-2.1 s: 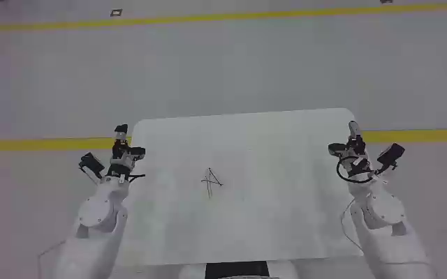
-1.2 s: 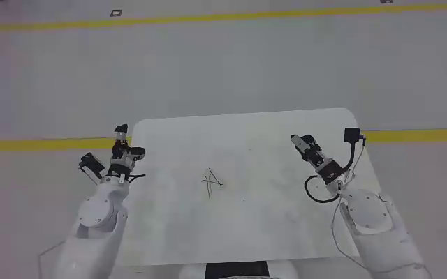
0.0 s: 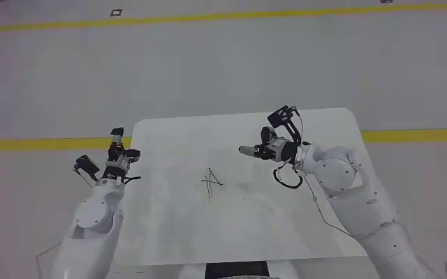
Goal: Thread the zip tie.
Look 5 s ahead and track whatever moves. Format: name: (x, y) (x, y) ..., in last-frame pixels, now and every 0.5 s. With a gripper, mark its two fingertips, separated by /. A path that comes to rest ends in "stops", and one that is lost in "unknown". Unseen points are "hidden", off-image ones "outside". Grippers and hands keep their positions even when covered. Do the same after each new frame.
left gripper: (119, 129)/(138, 153) (107, 130)/(129, 154) stops
right gripper: (240, 149)/(265, 130) (230, 159)/(253, 137) (213, 176)/(233, 150) (203, 186)/(221, 158) (196, 197)/(212, 169) (193, 202)/(206, 177) (191, 203)/(200, 182) (194, 203)/(200, 183) (198, 204)/(203, 185) (200, 201)/(204, 185) (201, 199)/(204, 184)

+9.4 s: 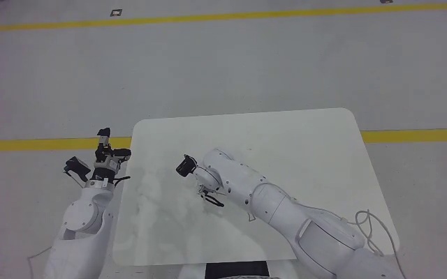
right gripper: (201, 194)/(207, 186) (200, 195)/(206, 187) (199, 197)/(205, 188) (198, 198)/(204, 190) (197, 198)/(201, 192) (196, 197)/(200, 193) (197, 196)/(200, 192) (199, 195)/(200, 192) (199, 192)/(200, 189) (198, 188)/(199, 185) (198, 184)/(198, 181)

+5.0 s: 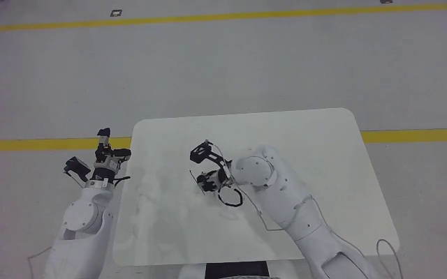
black zip tie: (197, 183) (195, 173) (192, 163) (193, 156) (199, 151) (201, 151) (201, 152) (200, 155) (199, 156) stops
left gripper: (105, 130)/(129, 152) (119, 139)/(141, 160) (133, 147)/(152, 168) (145, 156)/(163, 175) (155, 162)/(172, 181) (165, 162)/(179, 179) (173, 160)/(184, 177) (177, 157)/(186, 174) (180, 158)/(187, 172) (183, 161)/(187, 171) (186, 163)/(188, 169)
right gripper: (198, 184)/(198, 181) (195, 175)/(196, 172) (192, 166)/(193, 164) (192, 159)/(194, 157) (197, 155)/(199, 153) (198, 155)/(200, 153) (199, 156)/(200, 154) (197, 159)/(199, 157) (196, 160)/(197, 158) stops

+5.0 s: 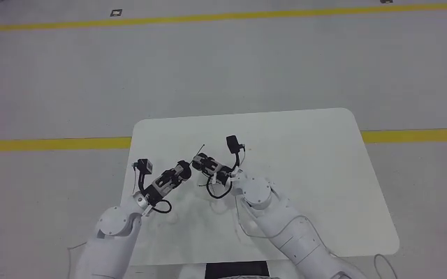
black zip tie: (196, 156) (194, 156) (193, 156) (193, 156) (193, 153) (193, 156) (191, 164) (191, 168) (190, 183) (190, 186) (189, 188)
left gripper: (186, 163)/(188, 169) (185, 163)/(187, 169) (185, 163)/(187, 168) (184, 163)/(186, 167) (184, 163)/(186, 167) (184, 163)/(186, 167) (179, 170)/(181, 174) (180, 174)/(182, 178) (175, 188)/(177, 192) (176, 190)/(177, 194) (177, 192)/(178, 195)
right gripper: (193, 160)/(195, 158) (192, 159)/(194, 159) (191, 159)/(192, 160) (191, 159)/(191, 161) (189, 155)/(192, 163) (194, 151)/(199, 163) (200, 158)/(209, 172) (205, 160)/(210, 175) (210, 169)/(210, 187) (208, 172)/(208, 187) (206, 175)/(205, 188)

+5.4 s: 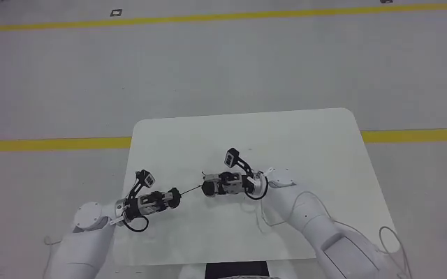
left gripper: (177, 193)/(179, 197) (177, 193)/(179, 197) (177, 192)/(179, 197) (177, 187)/(182, 198) (177, 185)/(184, 201) (180, 184)/(187, 202) (183, 183)/(191, 200) (189, 186)/(194, 199) (190, 188)/(192, 194) stops
right gripper: (204, 178)/(203, 188) (203, 182)/(203, 188) (203, 184)/(204, 187) (204, 183)/(205, 186) (200, 184)/(201, 186) (197, 185)/(198, 188) (195, 187)/(196, 189) stops

